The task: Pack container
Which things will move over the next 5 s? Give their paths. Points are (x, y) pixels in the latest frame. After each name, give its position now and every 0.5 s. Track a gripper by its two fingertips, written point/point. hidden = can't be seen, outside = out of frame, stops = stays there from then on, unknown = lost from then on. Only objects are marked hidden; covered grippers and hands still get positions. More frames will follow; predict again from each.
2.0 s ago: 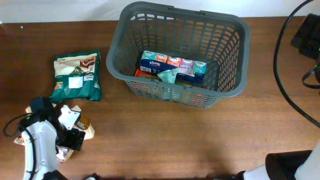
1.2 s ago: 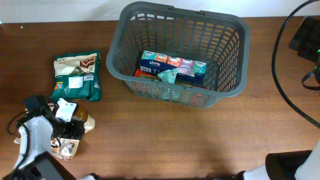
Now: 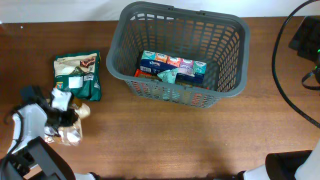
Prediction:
tan and brown snack pouch: (68, 123) (49, 56) (128, 9) (193, 55) (200, 68) (202, 71) stops
tan and brown snack pouch: (42, 123) (42, 123) (42, 123) (42, 123) (42, 123) (42, 123) (42, 123) (43, 123) (44, 122) (42, 109) (31, 26)
robot's left gripper: (74, 119)/(76, 119) (43, 43)/(46, 44) outside (160, 11)/(174, 28) (48, 23)/(79, 28) (27, 112)/(53, 107) (31, 125)/(55, 123) (29, 132)/(52, 128) (45, 128)/(52, 126) (47, 118)/(49, 118) (8, 12)/(12, 13)
robot's right gripper: (310, 28)/outside (309, 27)/outside (306, 26)/outside (304, 28)/outside (303, 28)/outside (303, 28)/outside (303, 28)/outside (301, 28)/outside (301, 28)/outside (301, 28)/outside (301, 26)/outside

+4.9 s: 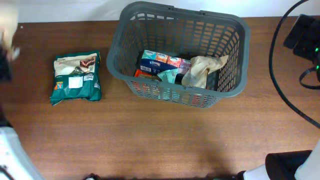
tan and brown snack pouch: (4, 33) (140, 3) (195, 24) (200, 47) (202, 55) stops
robot's left gripper: outside outside (185, 28)/(199, 47) outside/(132, 7) (15, 54)/(53, 51) (64, 81)/(86, 74) (67, 83)/(89, 78) (63, 78)/(87, 76) (60, 71)/(84, 69) (71, 68)/(94, 65) (76, 73)/(98, 70)
robot's right gripper: (301, 26)/outside (301, 27)/outside (300, 28)/outside (300, 28)/outside (300, 28)/outside (298, 28)/outside (294, 29)/outside (293, 29)/outside (289, 29)/outside (286, 29)/outside (284, 29)/outside

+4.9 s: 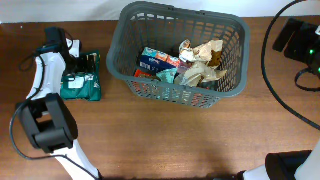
green coffee bag: (76, 78) (76, 75) (77, 73) (77, 72) (76, 73) (71, 65) (84, 47) (100, 27) (120, 21) (146, 35) (172, 50)
robot's left gripper: (74, 70)/(96, 67) (77, 73)/(98, 69) (79, 73)/(92, 71) (86, 71)/(86, 71) (85, 71)/(85, 70) (77, 60)/(77, 60) (73, 54)/(73, 54) outside (157, 4)/(157, 4) (159, 16)/(182, 33) (128, 3)/(158, 19)

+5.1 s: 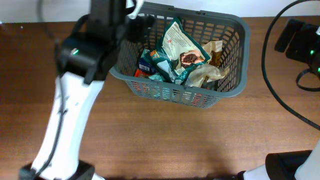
robot's left gripper: (113, 1)/(146, 17) (19, 39)/(70, 43) outside/(28, 118) outside/(33, 159) outside/(52, 174) (51, 142)/(83, 130) (70, 132)/(97, 121) stops
robot's right gripper: (287, 29)/outside (302, 35)/outside (316, 91)/outside (309, 179)/outside (269, 176)/(310, 178) outside/(279, 179) (236, 165)/(266, 162) (226, 143)/(251, 141) (223, 143)/(246, 141) (223, 143)/(246, 141) (229, 114)/(256, 105)

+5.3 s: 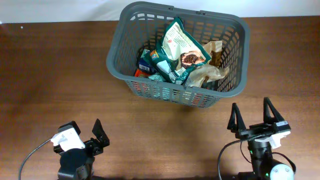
robot's left gripper: (71, 131)/(98, 121) (71, 131)/(98, 121) (72, 131)/(98, 121) (72, 131)/(98, 121) (69, 120)/(96, 110) (50, 105)/(75, 100) (58, 108)/(84, 103) (75, 115)/(98, 108) stops
robot's right gripper: (235, 103)/(264, 98) (236, 102)/(264, 102) (227, 108)/(253, 107) stops

